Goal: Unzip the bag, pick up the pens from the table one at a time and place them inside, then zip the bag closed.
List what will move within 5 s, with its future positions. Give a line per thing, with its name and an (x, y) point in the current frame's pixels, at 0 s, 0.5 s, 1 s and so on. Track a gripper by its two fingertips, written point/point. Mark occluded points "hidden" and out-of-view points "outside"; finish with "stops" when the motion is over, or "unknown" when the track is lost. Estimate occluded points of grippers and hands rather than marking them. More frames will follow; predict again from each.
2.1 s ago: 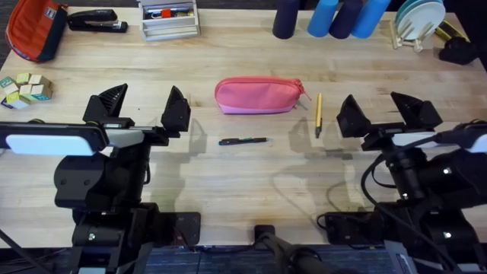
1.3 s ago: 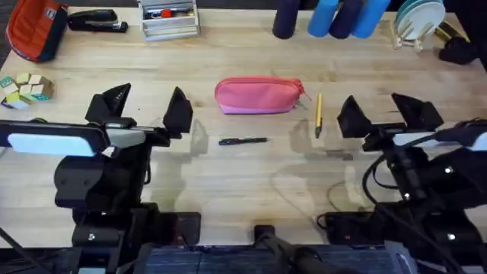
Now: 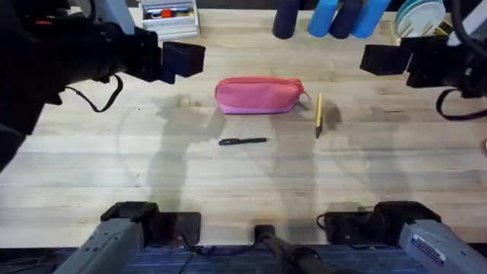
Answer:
robot's left gripper: (154, 38)/(196, 51) (165, 52)/(203, 73) (179, 46)/(205, 87) (188, 56)/(206, 96) (207, 63)/(218, 96) (221, 69)/(230, 99) (228, 67)/(235, 94) (231, 82)/(231, 83) stops
robot's right gripper: (370, 52)/(417, 50) (370, 52)/(417, 50) (370, 52)/(417, 50) (370, 52)/(417, 50) (370, 52)/(417, 50) (370, 52)/(417, 50) (370, 52)/(417, 50) (370, 52)/(417, 50) (354, 61)/(396, 59) (338, 65)/(371, 66) (329, 71)/(358, 75)

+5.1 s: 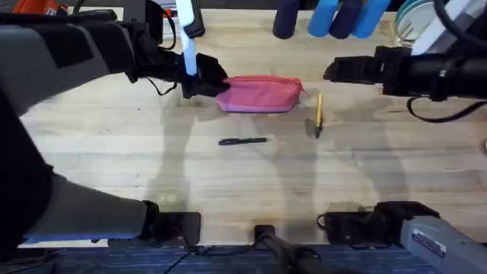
robot's right gripper: (327, 72)/(355, 76) (317, 76)/(343, 82) (296, 75)/(322, 79) (286, 82)/(309, 84) (286, 81)/(303, 82) (295, 83)/(295, 83) (297, 72)/(297, 72) (285, 74)/(285, 74) (255, 70)/(255, 70) (228, 77)/(228, 77) (223, 83)/(243, 75)

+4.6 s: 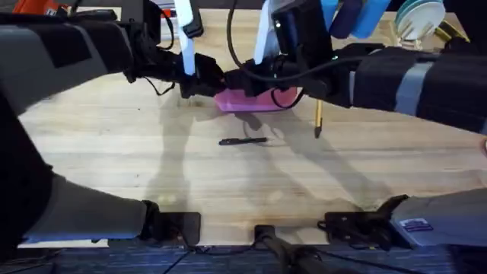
robot's left gripper: (229, 83)/(229, 83) (230, 83)/(230, 83) (228, 74)/(232, 90) (226, 72)/(234, 102) (217, 66)/(228, 106) (205, 66)/(221, 108) stops
robot's right gripper: (227, 78)/(227, 78) (223, 82)/(252, 70) (245, 80)/(276, 60) (250, 81)/(280, 57) (259, 76)/(284, 47) (268, 53)/(268, 53) (268, 68)/(268, 68) (262, 72)/(262, 72) (260, 81)/(260, 81) (260, 101)/(261, 69) (263, 108)/(266, 76)

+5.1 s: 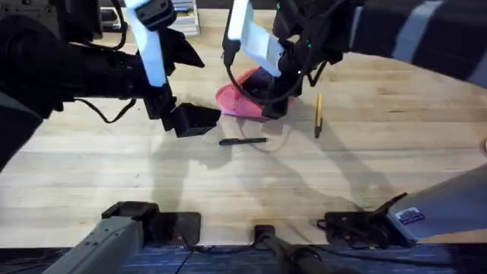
yellow pen: (319, 116) (319, 116) (319, 116) (319, 116) (319, 116) (319, 116) (320, 116) (324, 117) (326, 98) (314, 75) hidden
robot's right gripper: (263, 108)/(268, 76) (281, 103)/(299, 69) (309, 81)/(340, 53) (318, 74)/(356, 63) (318, 82)/(356, 85) (311, 98)/(345, 102) (308, 102)/(339, 106) (327, 103)/(328, 103) (323, 92)/(323, 92) (315, 54)/(315, 54) (280, 61)/(280, 61)

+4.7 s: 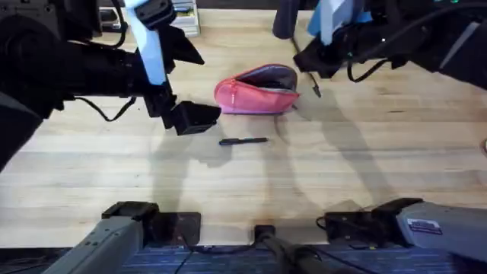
yellow pen: (306, 68) hidden hidden hidden (261, 88) hidden hidden hidden (257, 87) hidden hidden
robot's left gripper: (205, 64)/(221, 106) (205, 64)/(221, 106) (205, 64)/(221, 106) (205, 64)/(221, 106) (205, 64)/(221, 106) (202, 64)/(219, 106) (194, 68)/(210, 110) (173, 73)/(190, 114) (171, 75)/(188, 115) (172, 79)/(188, 119) (172, 80)/(188, 120)
robot's right gripper: (296, 55)/(296, 55) (270, 68)/(270, 68) (256, 80)/(256, 80) (253, 88)/(253, 85) (254, 103)/(252, 68) (257, 90)/(267, 48) (264, 134)/(267, 91) (257, 147)/(257, 107) (249, 163)/(245, 127) (248, 162)/(245, 130) (247, 152)/(246, 136)

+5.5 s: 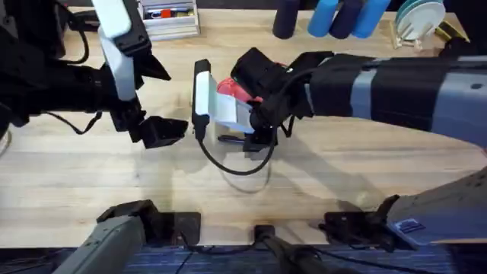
robot's left gripper: (172, 80)/(188, 120) (172, 80)/(188, 120) (172, 80)/(188, 120) (172, 80)/(188, 120) (172, 80)/(188, 120) (172, 80)/(188, 120) (171, 71)/(187, 111) (194, 72)/(202, 106) (205, 78)/(212, 108) stops
robot's right gripper: (244, 141)/(244, 141) (254, 114)/(254, 114) (274, 72)/(274, 72) (272, 78)/(272, 78) (261, 82)/(260, 79) (263, 98)/(256, 62) (259, 82)/(263, 40) (254, 70)/(272, 31) (241, 66)/(272, 51) (223, 86)/(255, 75) (222, 85)/(255, 81)

